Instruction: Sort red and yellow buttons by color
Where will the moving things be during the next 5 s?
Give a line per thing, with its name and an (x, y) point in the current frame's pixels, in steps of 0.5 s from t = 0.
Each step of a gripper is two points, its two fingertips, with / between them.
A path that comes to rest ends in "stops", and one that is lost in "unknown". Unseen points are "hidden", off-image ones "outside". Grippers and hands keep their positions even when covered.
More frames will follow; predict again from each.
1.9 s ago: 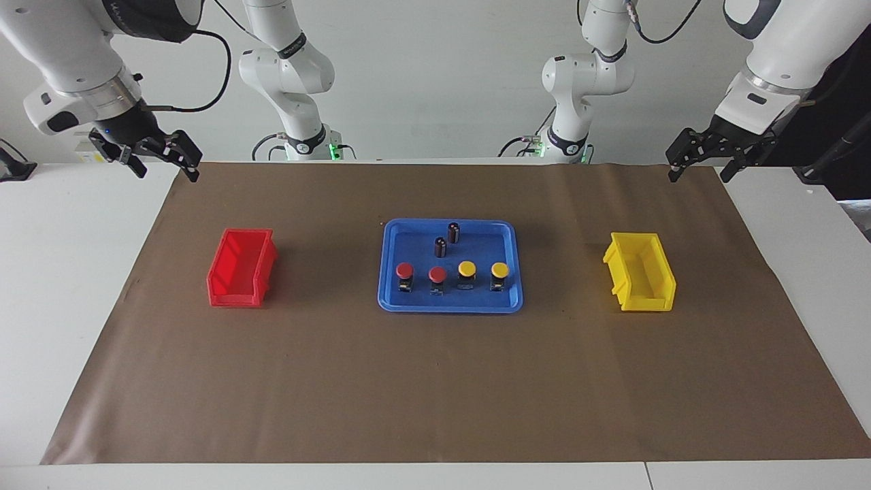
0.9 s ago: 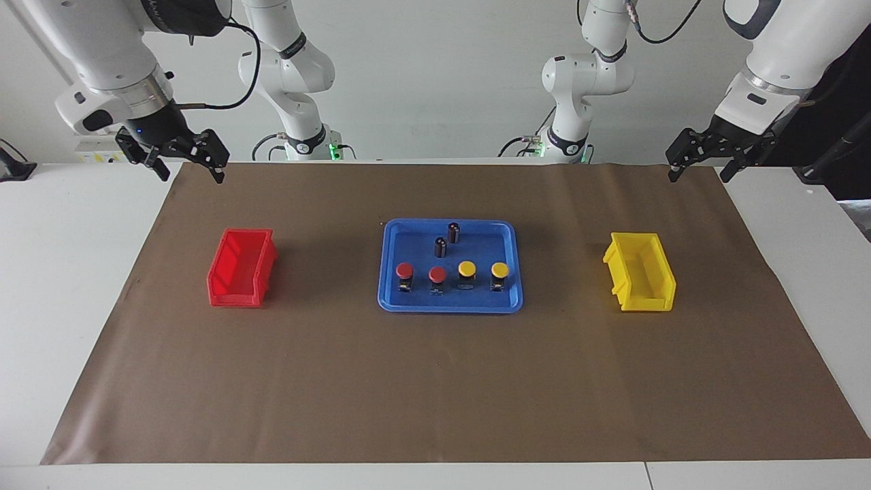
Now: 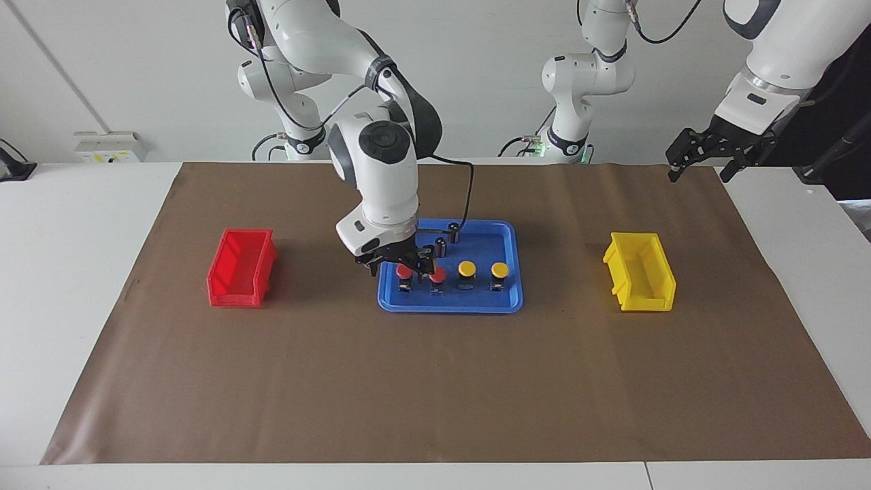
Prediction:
red button: (404, 276) (404, 276) (404, 276) (404, 276) (404, 276) (387, 271) (255, 242) (233, 246) (237, 252) stops
yellow button: (498, 276) (498, 276) (498, 276) (498, 276) (498, 276) (498, 276) (498, 276) (498, 276) (498, 276) (498, 273) (547, 266)
robot's left gripper: (675, 178)/(724, 178) (675, 178)/(724, 178) (675, 178)/(724, 178) (675, 178)/(724, 178) (676, 178)/(724, 178) (614, 212)/(660, 209) (506, 263)/(542, 262) (489, 267)/(523, 267) (487, 273)/(516, 272) (492, 273)/(508, 272) (540, 246)/(558, 245)
robot's right gripper: (377, 274)/(419, 281) (379, 277)/(417, 283) (382, 273)/(417, 278) (386, 273)/(413, 276) (394, 277)/(410, 278) (376, 272)/(393, 273) (241, 239)/(260, 238) (213, 243)/(231, 242) (223, 252)/(240, 251) (227, 253)/(244, 251) (217, 246)/(245, 243)

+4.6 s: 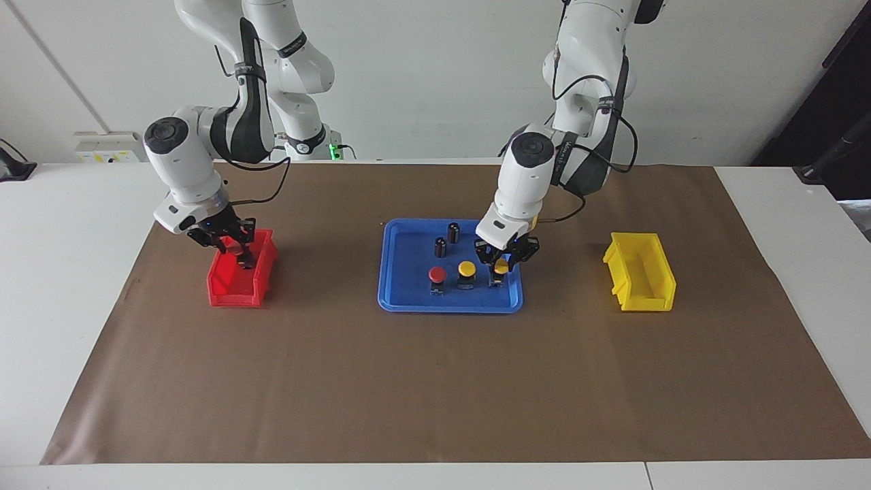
red button: (437, 279) (437, 279) (437, 279) (437, 279) (437, 279) (437, 279) (437, 279) (429, 277) (347, 261) (230, 245) (226, 264)
yellow button: (498, 272) (554, 265) (610, 258) (644, 256) (637, 258) stops
robot's left gripper: (492, 271)/(508, 270) (559, 242)/(577, 241) (636, 237)/(652, 234) (643, 254)/(658, 252) (631, 259)/(646, 257) (631, 259)/(651, 256) (655, 239)/(686, 235) (672, 193)/(716, 191) (568, 221)/(612, 224) (473, 264)/(511, 261) (455, 269)/(492, 265)
robot's right gripper: (226, 253)/(246, 251) (215, 243)/(244, 240) (330, 241)/(374, 240) (409, 269)/(450, 272) (413, 281)/(452, 283) (418, 283)/(451, 285) (422, 284)/(448, 285) (428, 282)/(444, 283) (355, 273)/(374, 273) (219, 245)/(238, 243) (213, 264)/(231, 263)

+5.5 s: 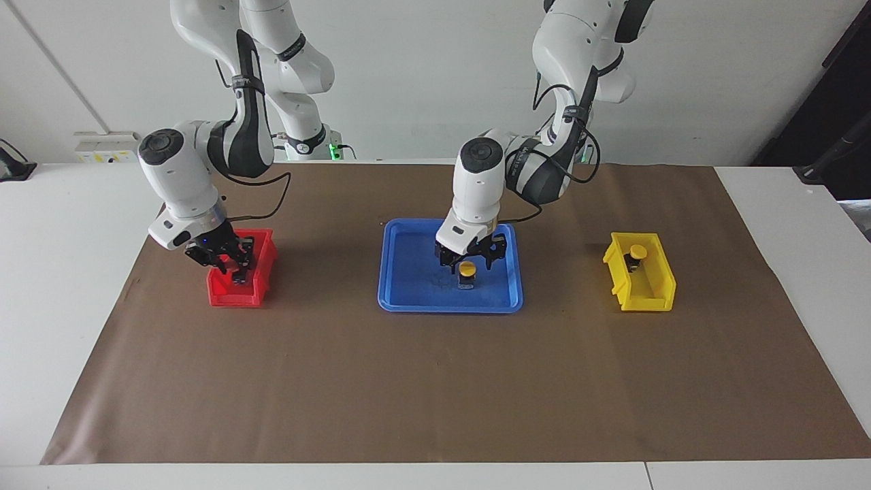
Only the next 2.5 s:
yellow button: (467, 274) (467, 274) (479, 274) (602, 256) (637, 266) (650, 276)
robot's left gripper: (454, 272)/(486, 268) (458, 273)/(474, 271) (468, 272)/(485, 269) (599, 249)/(619, 247) (662, 261)/(680, 259) (645, 273)/(662, 272)
robot's right gripper: (226, 273)/(243, 271) (210, 266)/(248, 263) (167, 218)/(215, 214) (124, 174)/(176, 174) stops

